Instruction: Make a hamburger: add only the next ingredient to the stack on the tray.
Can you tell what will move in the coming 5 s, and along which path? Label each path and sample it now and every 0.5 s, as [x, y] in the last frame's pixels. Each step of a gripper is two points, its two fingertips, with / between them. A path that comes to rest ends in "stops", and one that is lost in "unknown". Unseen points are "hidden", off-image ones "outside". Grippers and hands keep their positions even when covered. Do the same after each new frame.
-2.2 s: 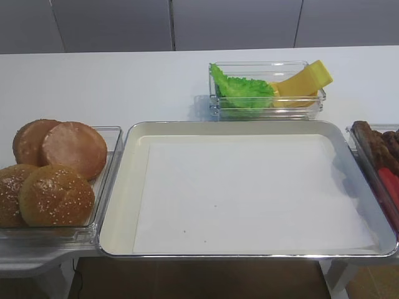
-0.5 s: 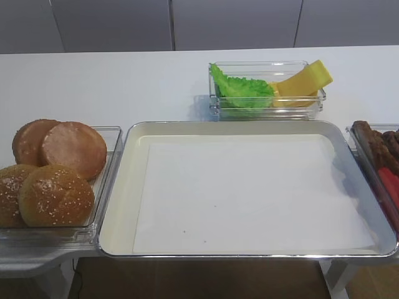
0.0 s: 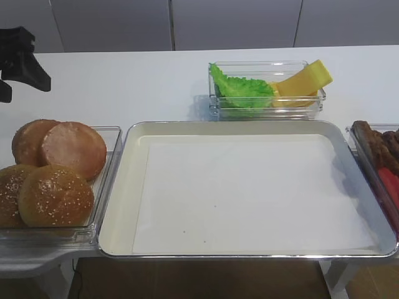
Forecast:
bottom bun half: [40, 145] [40, 145] [40, 145] [41, 145] [42, 145] [39, 130] [37, 89] [78, 67] [162, 90] [218, 120] hidden
robot's left gripper: [12, 104]/[45, 94] [6, 130]/[35, 122] [17, 143]/[42, 135] [25, 145]/[38, 141] [28, 144]/[36, 142] [24, 134]/[31, 132] [3, 70]/[11, 69] [52, 46]/[59, 47] [170, 79]/[178, 84] [227, 108]/[234, 116] [240, 136]/[245, 146]

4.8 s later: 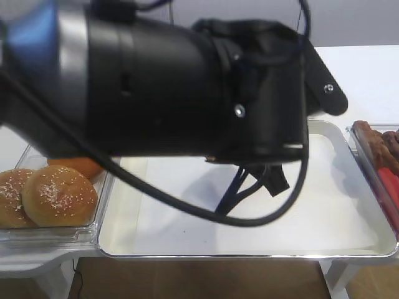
robot's left gripper: [238, 128]/[243, 137] [240, 145]/[245, 154] [236, 151]/[242, 160] [237, 150]/[246, 164] [235, 147]/[255, 176] [241, 163]/[267, 197] [221, 145]/[248, 174] [120, 90]/[147, 102] outside/[11, 68] outside outside

